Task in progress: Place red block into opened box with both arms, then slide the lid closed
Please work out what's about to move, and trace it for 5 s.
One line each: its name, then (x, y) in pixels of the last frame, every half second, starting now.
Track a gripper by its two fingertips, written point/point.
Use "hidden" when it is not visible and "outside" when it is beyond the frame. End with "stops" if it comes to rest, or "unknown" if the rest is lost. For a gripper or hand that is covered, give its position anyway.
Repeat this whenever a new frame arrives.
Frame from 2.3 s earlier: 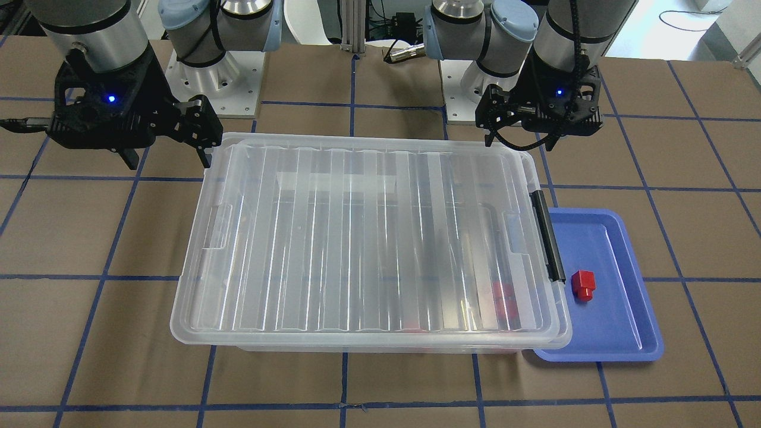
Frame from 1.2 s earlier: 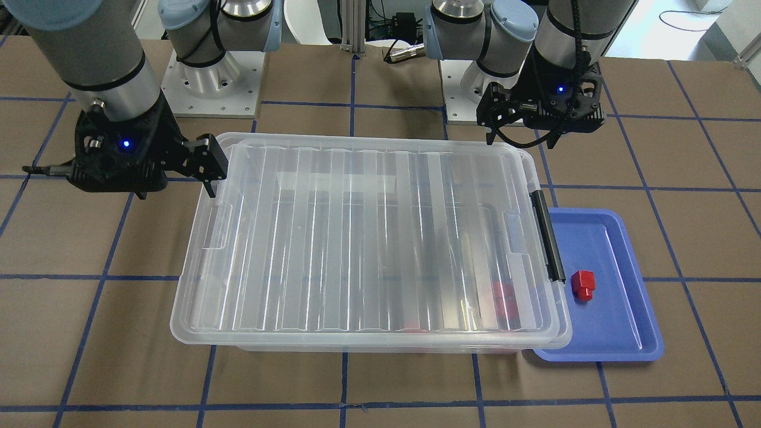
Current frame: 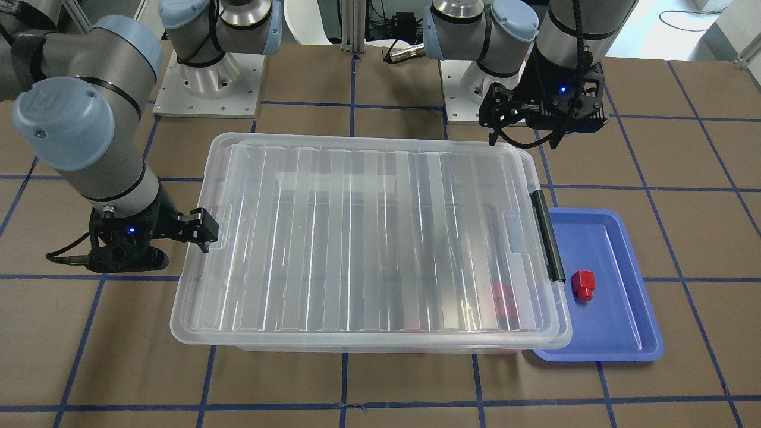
clear plastic lid: (370, 239) (363, 239) (348, 238) (311, 236) (282, 235) (261, 234) (242, 233) stops
red block: (583, 284) (583, 284) (583, 284) (583, 284) (583, 284) (583, 284) (583, 284) (583, 284) (583, 284) (583, 284) (604, 285)
robot's left gripper: (548, 146)/(492, 142) (549, 144)/(493, 141) (551, 146)/(496, 143) (577, 150)/(522, 148) (636, 166)/(584, 164) (660, 203)/(611, 199) (644, 242)/(599, 238) (629, 266)/(588, 263) (616, 275)/(577, 271) (607, 278)/(570, 274) (597, 280)/(575, 278)
robot's right gripper: (205, 247)/(150, 251) (201, 248)/(146, 253) (177, 249)/(120, 255) (142, 248)/(85, 256) (112, 247)/(53, 255) (89, 244)/(30, 253) (70, 239)/(11, 249) (65, 238)/(6, 248) (57, 234)/outside (41, 181)/outside (32, 128)/outside

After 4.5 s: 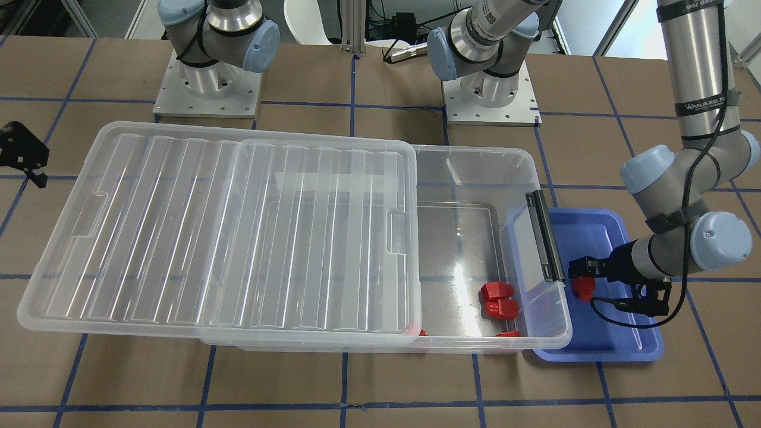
red block: (583, 284) (604, 285) (626, 286) (599, 279) (550, 268) (501, 257) (483, 261) (474, 269) (465, 277) stops
robot's left gripper: (607, 278)/(570, 274) (597, 280)/(575, 278) (613, 283)/(598, 282) (631, 267)/(613, 265) (562, 248)/(544, 248) (499, 246)/(482, 246) (480, 252)/(464, 252) (470, 260)/(455, 259) (467, 265)/(453, 265) (466, 267)/(451, 266) (481, 267)/(444, 265)
robot's right gripper: (41, 181)/outside (32, 128)/outside (77, 137)/(5, 140) (165, 155)/(98, 154) (177, 162)/(110, 159) (178, 161)/(111, 158) (180, 161)/(113, 158) (181, 161)/(114, 159) (177, 162)/(110, 160) (175, 164)/(108, 162) (136, 163)/(67, 162)

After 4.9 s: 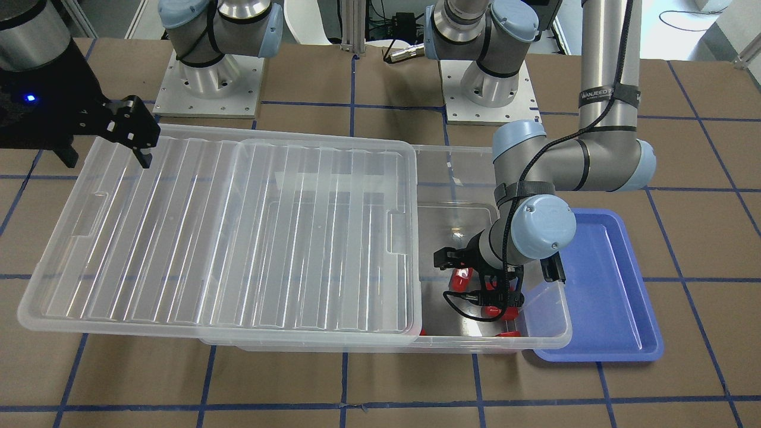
clear plastic lid: (237, 232) (237, 232) (237, 232) (238, 232) (256, 234) (274, 235) (318, 237) (367, 239) stops
robot's left gripper: (478, 267)/(444, 266) (507, 256)/(460, 255) (546, 205)/(491, 203) (550, 151)/(492, 150) (542, 138)/(486, 135) stops
robot's right gripper: (146, 163)/(78, 162) (52, 162)/outside (26, 191)/outside (55, 215)/outside (69, 220)/(16, 221) (109, 228)/(56, 229) (156, 232)/(104, 231) (190, 233)/(138, 234) (188, 237)/(134, 239) (160, 195)/(97, 196) (155, 146)/(88, 146)

